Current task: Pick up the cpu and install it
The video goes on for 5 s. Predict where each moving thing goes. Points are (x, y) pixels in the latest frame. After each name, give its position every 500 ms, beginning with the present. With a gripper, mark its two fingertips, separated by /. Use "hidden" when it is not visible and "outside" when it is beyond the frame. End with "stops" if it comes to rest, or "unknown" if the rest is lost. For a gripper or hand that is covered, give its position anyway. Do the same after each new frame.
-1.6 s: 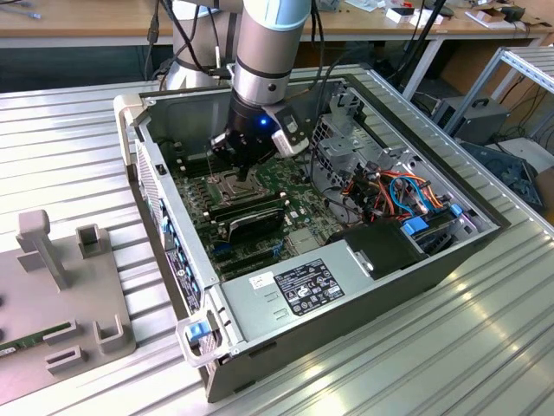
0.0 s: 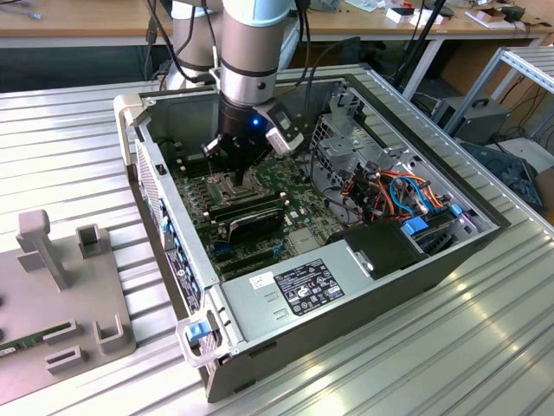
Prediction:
gripper: (237, 182)/(236, 182) (227, 184)/(226, 184) (227, 180)/(227, 180) (228, 173)/(228, 173) (229, 170)/(228, 170) (226, 171)/(226, 171) (218, 173)/(218, 173) (211, 174)/(211, 174) (207, 171)/(206, 171) (204, 167)/(204, 167) (203, 164)/(203, 164)

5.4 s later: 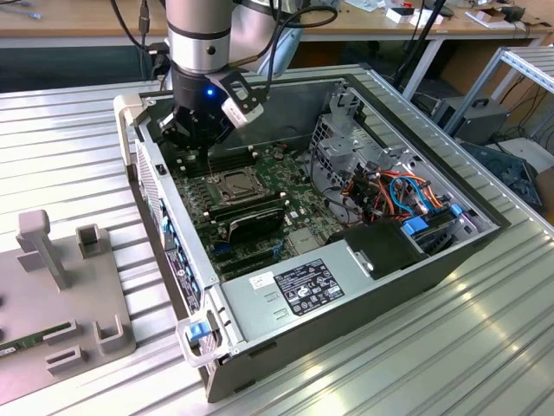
thin metal CPU socket lever: (209, 166) (209, 166) (209, 166) (209, 166) (213, 165) (216, 165) (220, 165) stops
gripper: (202, 162)/(202, 162) (201, 159)/(201, 159) (202, 158)/(202, 159) (201, 154)/(200, 154) (206, 153)/(206, 153) (218, 150)/(217, 151) (226, 148)/(225, 148) (227, 151)/(226, 151) stops

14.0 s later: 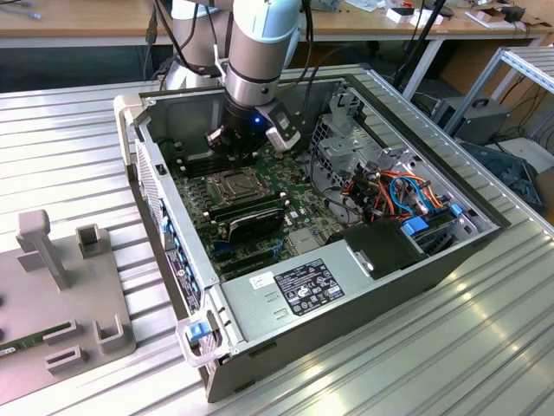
gripper: (236, 164)/(236, 164) (237, 160)/(236, 160) (237, 160)/(236, 160) (237, 158)/(237, 158) (238, 157)/(238, 157) (240, 161)/(240, 161) (243, 166)/(243, 166) (246, 172)/(246, 172) (247, 173)/(246, 173) (242, 174)/(242, 174) (242, 174)/(241, 175)

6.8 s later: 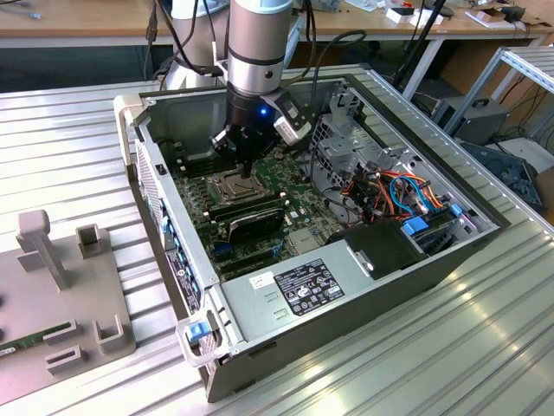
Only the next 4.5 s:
gripper: (244, 174)/(244, 174) (248, 177)/(248, 177) (252, 182)/(252, 182) (254, 184)/(254, 184) (254, 184)/(254, 184) (253, 185)/(252, 185) stops

